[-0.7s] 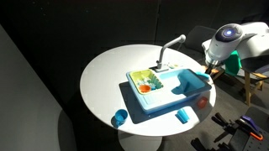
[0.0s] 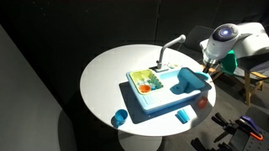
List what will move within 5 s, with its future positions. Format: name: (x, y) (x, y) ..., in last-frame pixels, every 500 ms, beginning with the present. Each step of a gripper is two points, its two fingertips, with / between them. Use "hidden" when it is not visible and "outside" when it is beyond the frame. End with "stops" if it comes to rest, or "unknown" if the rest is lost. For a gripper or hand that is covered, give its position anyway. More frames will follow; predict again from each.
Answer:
light orange plate: (207, 69) (206, 69) (205, 69) (204, 70) (203, 72) (203, 75) stops
blue toy sink with faucet and dish rack: (167, 88) (167, 88) (167, 88) (167, 88) (167, 88) (167, 88) (165, 88) (153, 88) (142, 88) stops
gripper: (207, 67)/(207, 68) (205, 67)/(204, 68) (203, 67)/(203, 68) (203, 68)/(203, 69) (204, 69)/(203, 69) (205, 68)/(203, 72) (205, 65)/(199, 75) (193, 72)/(188, 83) (189, 78)/(182, 88) (201, 68)/(191, 75) (199, 70)/(188, 75)

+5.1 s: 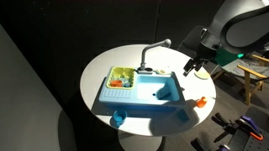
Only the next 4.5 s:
gripper: (196, 71)/(185, 76) (191, 78)/(182, 83) (194, 79)/(187, 87) (196, 75)/(185, 84) (198, 77)/(183, 85) (206, 73)/(188, 80) (211, 64)/(195, 71) (213, 62)/(200, 69) stops

